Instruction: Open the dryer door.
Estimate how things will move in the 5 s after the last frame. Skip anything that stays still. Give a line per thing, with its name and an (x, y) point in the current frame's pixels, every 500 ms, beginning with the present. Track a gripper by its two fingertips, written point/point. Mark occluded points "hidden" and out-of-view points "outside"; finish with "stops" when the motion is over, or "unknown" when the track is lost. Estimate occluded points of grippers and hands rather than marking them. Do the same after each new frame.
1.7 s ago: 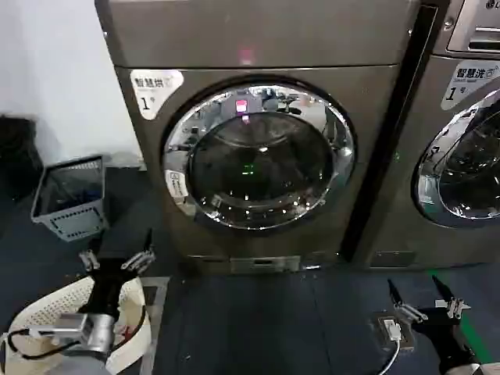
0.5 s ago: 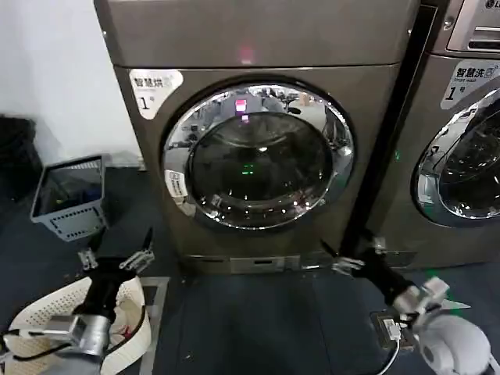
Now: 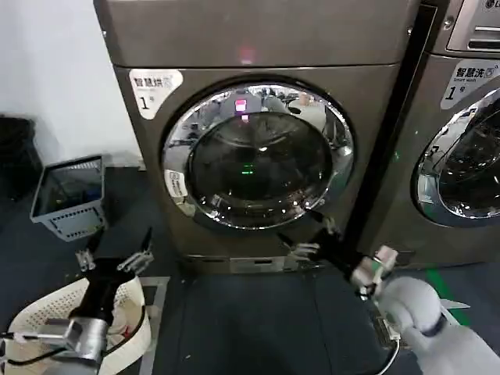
round chrome-rimmed glass dryer door: (259, 157) (259, 157) (259, 157) (259, 157) (259, 157) (259, 157) (256, 159) (253, 162) (253, 174) (260, 188) (277, 208)
left gripper: (103, 227)/(151, 227) (103, 227)/(150, 227) (102, 227)/(150, 227) (101, 225)/(149, 225) (101, 225)/(149, 225) (102, 222)/(148, 223) (98, 221)/(145, 222) (94, 220)/(141, 220) (84, 219)/(132, 219) (86, 218)/(133, 220) (116, 219)/(158, 229)
right gripper: (277, 234)/(305, 209) (243, 227)/(271, 200) (209, 220)/(237, 191) (190, 213)/(216, 184) (175, 209)/(200, 181) (166, 209)/(191, 178) (161, 217)/(184, 184) (157, 227)/(179, 190) (178, 257)/(185, 212) (201, 291)/(202, 238) (245, 325)/(240, 267)

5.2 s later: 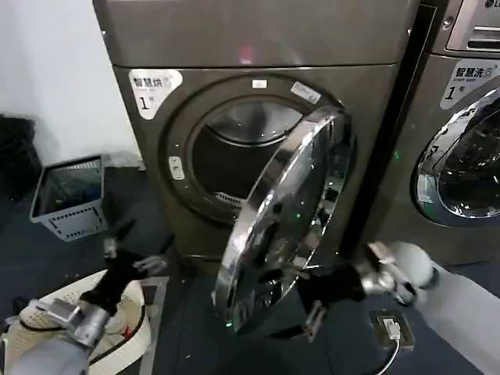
round chrome-rimmed glass dryer door: (284, 217) (303, 228) (355, 242) (406, 248) (430, 246) (444, 240) (453, 225) (451, 203) (447, 191) stops
left gripper: (134, 220)/(173, 234) (207, 233)/(239, 266) (266, 239)/(292, 285) (321, 240)/(344, 291) (370, 239)/(392, 291) (401, 230)/(427, 279) (410, 213)/(436, 256) (395, 209)/(416, 248) (401, 213)/(427, 255) (400, 222)/(430, 267) (330, 235)/(352, 288)
right gripper: (267, 337)/(259, 279) (345, 293)/(352, 253) (415, 294)/(423, 257) outside outside outside outside outside outside outside outside

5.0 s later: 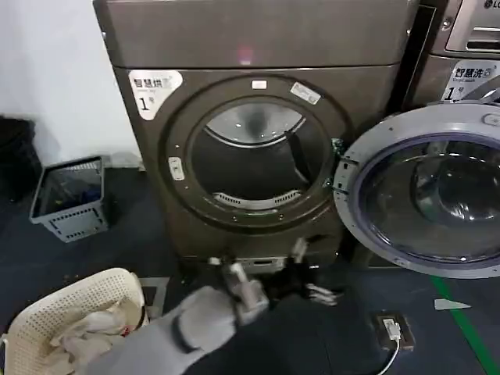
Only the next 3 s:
left gripper: (330, 235)/(352, 288) (228, 252)/(255, 283) (176, 272)/(196, 288) (141, 287)/(155, 294) (131, 293)/(144, 303) (120, 300)/(132, 312) (114, 304)/(125, 317)

